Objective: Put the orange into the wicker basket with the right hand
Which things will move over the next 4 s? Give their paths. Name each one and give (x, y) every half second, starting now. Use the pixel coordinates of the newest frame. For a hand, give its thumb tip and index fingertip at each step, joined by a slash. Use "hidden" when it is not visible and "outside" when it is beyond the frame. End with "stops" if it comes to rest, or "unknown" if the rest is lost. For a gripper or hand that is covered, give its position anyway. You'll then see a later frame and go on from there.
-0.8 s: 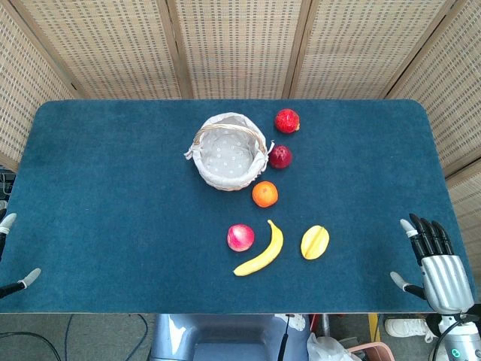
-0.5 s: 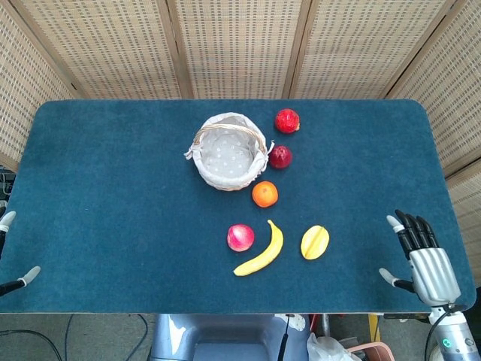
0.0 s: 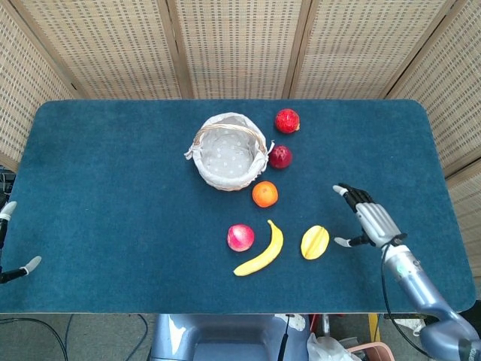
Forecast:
orange: (265, 194) (265, 194) (263, 194) (265, 196) (260, 190) (239, 169) (232, 161) (231, 156) (225, 144)
left hand: (40, 258)/(15, 202) (38, 252)/(11, 196) (35, 250)/(8, 195) (34, 249)/(7, 194) (33, 249)/(5, 194) (29, 247)/(5, 198) (29, 247)/(4, 197) (33, 250)/(5, 195) (36, 253)/(9, 197)
right hand: (335, 239)/(334, 187) (296, 219)/(297, 177) (277, 213)/(280, 178) (265, 209)/(269, 181) (262, 205)/(267, 170) (240, 185)/(248, 147) (233, 176)/(240, 140) (252, 187)/(255, 150) (278, 199)/(276, 165)

